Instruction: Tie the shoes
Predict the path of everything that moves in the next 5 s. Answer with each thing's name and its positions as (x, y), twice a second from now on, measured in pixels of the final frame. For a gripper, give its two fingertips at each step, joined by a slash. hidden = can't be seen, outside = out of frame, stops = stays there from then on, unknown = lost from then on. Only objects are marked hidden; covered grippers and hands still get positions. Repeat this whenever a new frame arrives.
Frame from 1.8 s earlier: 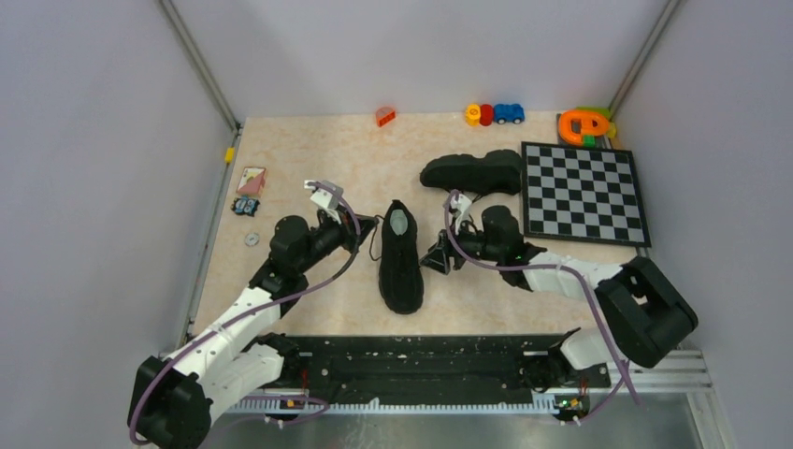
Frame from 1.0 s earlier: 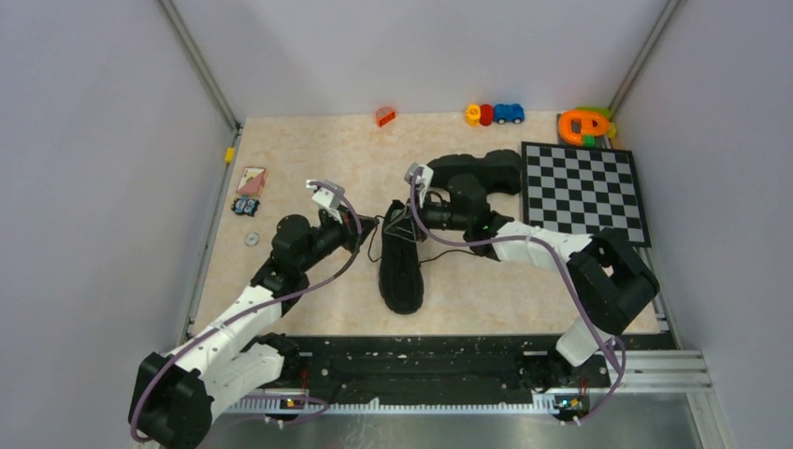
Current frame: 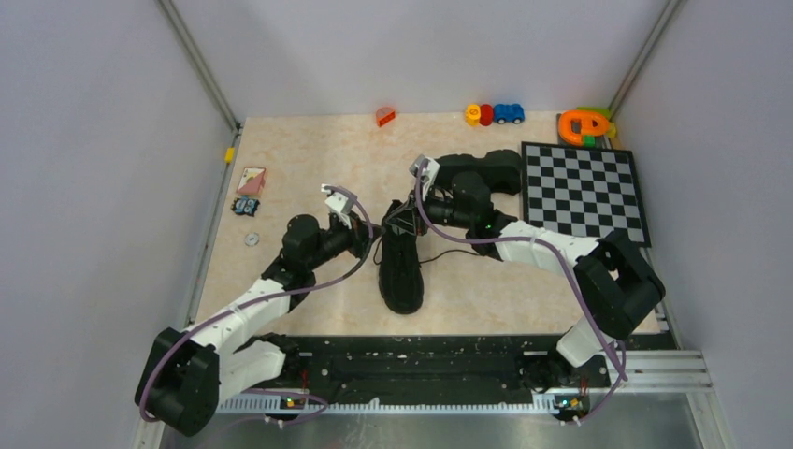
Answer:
robot's left gripper: (384, 227)/(384, 227) (385, 226)/(385, 226) (387, 225)/(387, 225) (389, 224)/(389, 224) (389, 224)/(392, 226) (388, 224)/(397, 233) (398, 224)/(406, 232) (384, 222)/(399, 234) (382, 221)/(406, 236) (391, 219)/(407, 230) (397, 222)/(400, 224)

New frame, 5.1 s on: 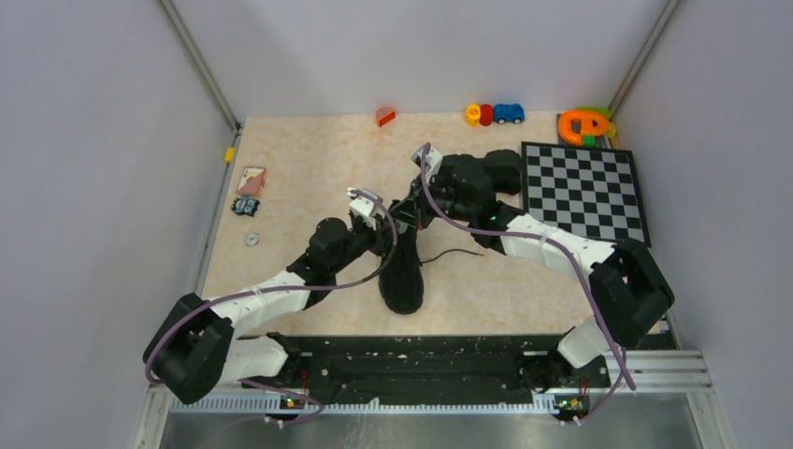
black shoelace end: (446, 254) (446, 254) (446, 254) (446, 254) (446, 254) (446, 254) (446, 254) (439, 255) (436, 231) (442, 231) (446, 236)
robot's left gripper: (399, 223)/(399, 223) (396, 221)/(401, 224) (400, 225)/(400, 225) (400, 226)/(400, 226) (399, 228)/(399, 228) (399, 233)/(399, 233) (396, 234)/(396, 234) (394, 232)/(394, 232) (394, 232)/(394, 232) (377, 228)/(377, 228) (374, 231)/(374, 231)
robot's right gripper: (389, 214)/(389, 214) (391, 212)/(391, 212) (391, 212)/(391, 212) (406, 220)/(415, 211) (436, 257)/(451, 259) (430, 252)/(439, 276) (427, 250)/(429, 268) (421, 260)/(421, 260) (444, 217)/(444, 217) (457, 214)/(457, 214) (477, 229)/(477, 229)

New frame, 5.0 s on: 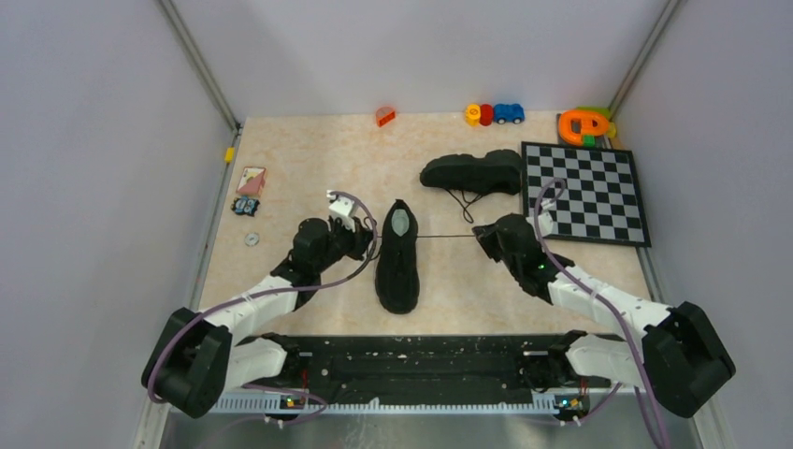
black shoelace end: (446, 236) (437, 224) (434, 220) (432, 219) (432, 219) (435, 223) (438, 226) (438, 225) (435, 228) (427, 223) (417, 220)
robot's left gripper: (374, 231)/(374, 231) (385, 231)/(385, 231) (394, 230)/(394, 230) (393, 233)/(393, 233) (394, 232)/(394, 232) (394, 232)/(394, 232) (394, 231)/(394, 231) (393, 232)/(393, 232) (384, 228)/(384, 228) (384, 229)/(384, 229) (395, 226)/(395, 226)
robot's right gripper: (477, 229)/(477, 229) (450, 211)/(450, 211) (414, 203)/(414, 203) (414, 181)/(423, 185) (433, 227)/(447, 238) (426, 223)/(435, 238) (429, 231)/(434, 248) (429, 235)/(429, 235) (447, 218)/(447, 218) (423, 204)/(423, 204) (403, 200)/(404, 200)

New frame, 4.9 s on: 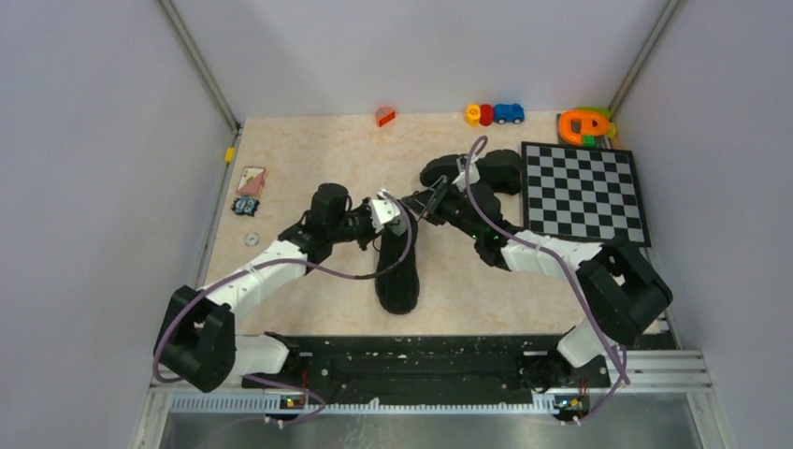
robot's left gripper: (392, 226)/(392, 226) (396, 228)/(396, 228) (396, 227)/(396, 227) (399, 223)/(399, 223) (401, 221)/(401, 221) (402, 221)/(402, 221) (399, 216)/(401, 222) (363, 202)/(387, 227) (349, 186)/(374, 183) (382, 211)/(394, 204) (393, 217)/(402, 211)
robot's right gripper: (404, 199)/(404, 199) (401, 204)/(401, 204) (397, 206)/(399, 207) (397, 205)/(399, 206) (398, 208)/(400, 208) (398, 207)/(399, 208) (399, 207)/(399, 207) (399, 213)/(399, 213) (399, 222)/(399, 222) stops

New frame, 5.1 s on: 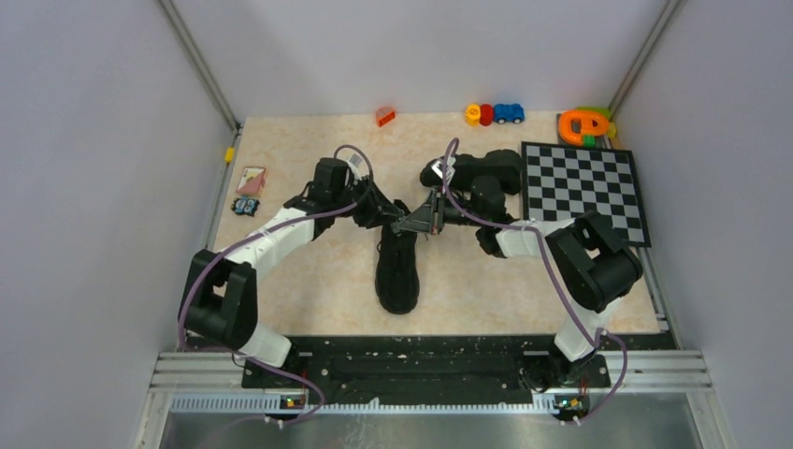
robot's left gripper: (396, 216)/(401, 212) (391, 205)/(391, 205) (384, 215)/(388, 212) (390, 216)/(400, 205) (399, 211)/(399, 211) (393, 213)/(393, 213) (387, 219)/(387, 219) (390, 223)/(390, 223) (389, 225)/(389, 225) (391, 232)/(391, 232) (391, 232)/(391, 232)

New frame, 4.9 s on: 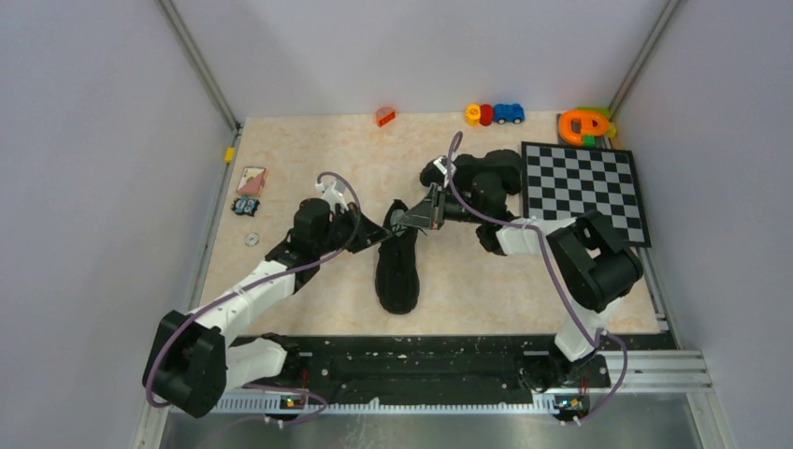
robot's left gripper: (390, 232)/(390, 232) (398, 236)/(398, 236) (402, 235)/(402, 235) (404, 228)/(404, 228) (402, 226)/(402, 226) (399, 228)/(399, 228) (398, 230)/(398, 229) (395, 231)/(395, 231) (410, 236)/(410, 236) (410, 229)/(410, 229) (408, 223)/(408, 223)

